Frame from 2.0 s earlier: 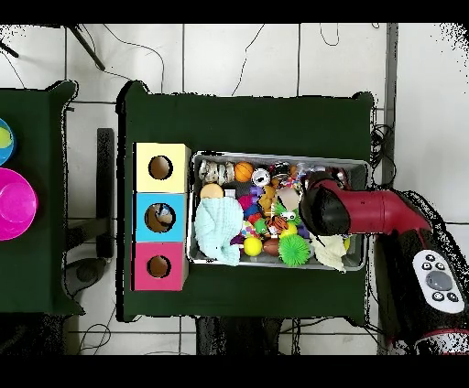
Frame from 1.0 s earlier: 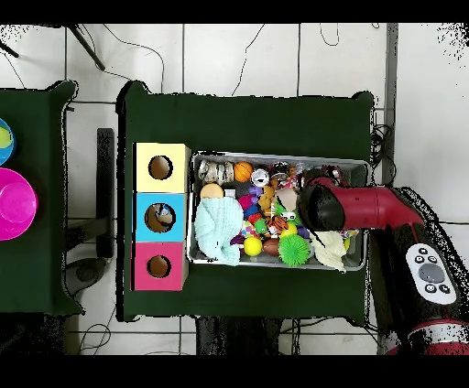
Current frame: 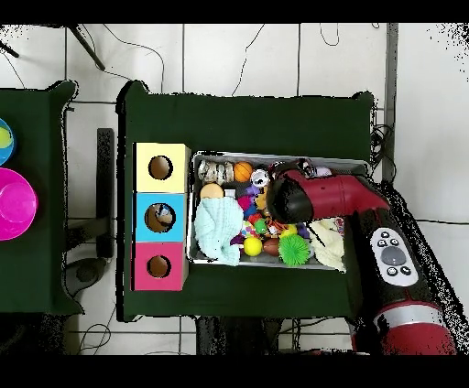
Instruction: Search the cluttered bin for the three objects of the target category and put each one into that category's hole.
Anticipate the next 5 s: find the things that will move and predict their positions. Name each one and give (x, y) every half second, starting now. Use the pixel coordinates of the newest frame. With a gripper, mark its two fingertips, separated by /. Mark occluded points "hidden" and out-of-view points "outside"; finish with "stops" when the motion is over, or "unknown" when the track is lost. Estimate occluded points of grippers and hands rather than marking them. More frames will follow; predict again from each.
gripper: (288, 165)/(301, 160) (281, 165)/(293, 159) (299, 163)/(313, 158) (312, 159)/(326, 155) (301, 159)/(315, 155) (296, 161)/(310, 156) (295, 163)/(308, 158) (295, 165)/(308, 160) (298, 167)/(311, 163) (301, 171)/(314, 167) (298, 172)/(310, 166)

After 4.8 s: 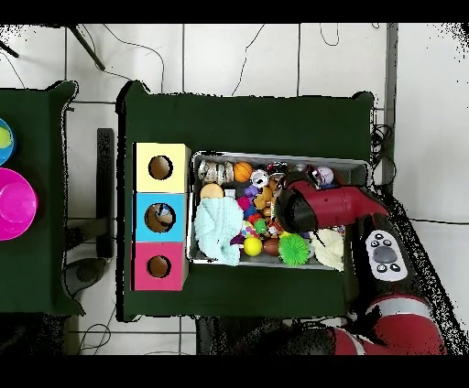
white baseball: (324, 176) (325, 176) (332, 179) (335, 180) (335, 180) (337, 181) stops
gripper: (298, 171)/(310, 166) (298, 172)/(310, 166) (305, 173)/(317, 167) (309, 172)/(320, 168) (312, 171)/(317, 169) (314, 170)/(318, 169) (328, 176)/(328, 176) (338, 196)/(338, 196) (331, 204)/(331, 204) (322, 207)/(322, 207) (305, 205)/(305, 205)

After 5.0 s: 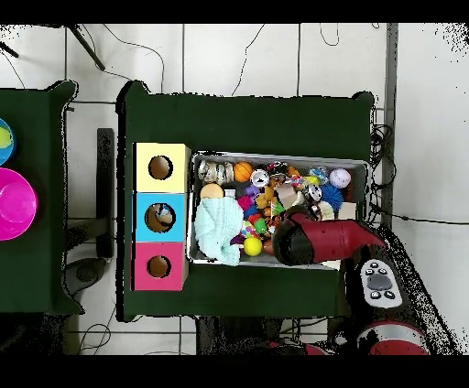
gripper: (305, 205)/(305, 205) (301, 204)/(314, 199) (303, 203)/(316, 199) (318, 215)/(334, 213) (321, 201)/(337, 199) (310, 192)/(325, 190) (308, 189)/(323, 186) (314, 182)/(329, 180) (316, 171)/(331, 169) (307, 161)/(321, 157) (303, 160)/(317, 157)

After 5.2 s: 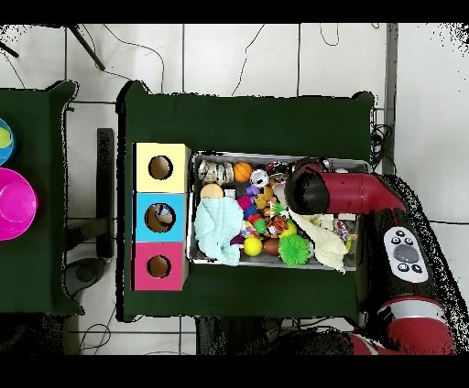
gripper: (305, 162)/(319, 159) (312, 170)/(326, 167) (315, 174)/(329, 171) (321, 177)/(335, 174) (323, 176)/(336, 173) (323, 176)/(336, 171) (324, 175)/(337, 171) (325, 175)/(337, 172) (325, 175)/(337, 172) (324, 175)/(336, 172) (321, 175)/(330, 174)

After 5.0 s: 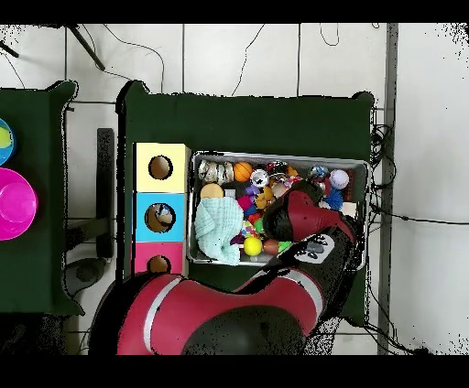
gripper: (321, 175)/(330, 174) (325, 175)/(332, 174) (326, 175)/(333, 174) (327, 175)/(332, 175) (325, 176)/(330, 176) (321, 171)/(322, 171) (313, 163)/(314, 163) (312, 169)/(312, 169) (312, 173)/(318, 172) (306, 174)/(319, 172) (312, 174)/(326, 173)

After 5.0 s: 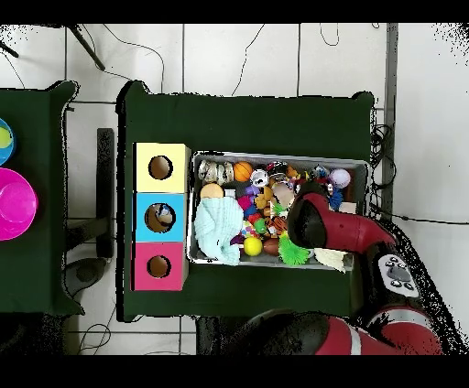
gripper: (313, 174)/(327, 173) (327, 178)/(342, 178) (327, 177)/(342, 176) (313, 173)/(327, 171) (308, 175)/(322, 173) (311, 182)/(325, 180) (310, 184)/(323, 182) (312, 187)/(326, 185) (318, 192)/(331, 188) (329, 185)/(342, 181) (332, 185)/(345, 181)

